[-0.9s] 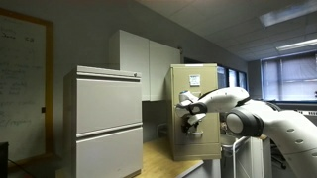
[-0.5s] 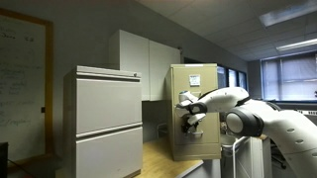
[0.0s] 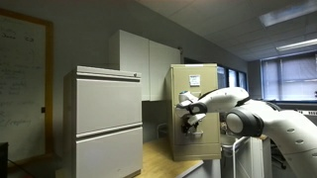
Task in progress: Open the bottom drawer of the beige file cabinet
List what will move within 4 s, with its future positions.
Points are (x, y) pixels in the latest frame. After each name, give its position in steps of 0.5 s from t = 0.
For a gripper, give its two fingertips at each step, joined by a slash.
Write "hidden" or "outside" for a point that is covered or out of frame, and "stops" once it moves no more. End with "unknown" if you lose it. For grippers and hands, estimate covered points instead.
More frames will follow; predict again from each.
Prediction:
gripper: (196, 131)/(188, 136) (197, 134)/(189, 139) (198, 135)/(188, 137) (197, 134)/(186, 134) (196, 133)/(186, 136) (197, 133)/(188, 139) (199, 133)/(194, 139) (200, 134)/(199, 135) (199, 135)/(199, 136)

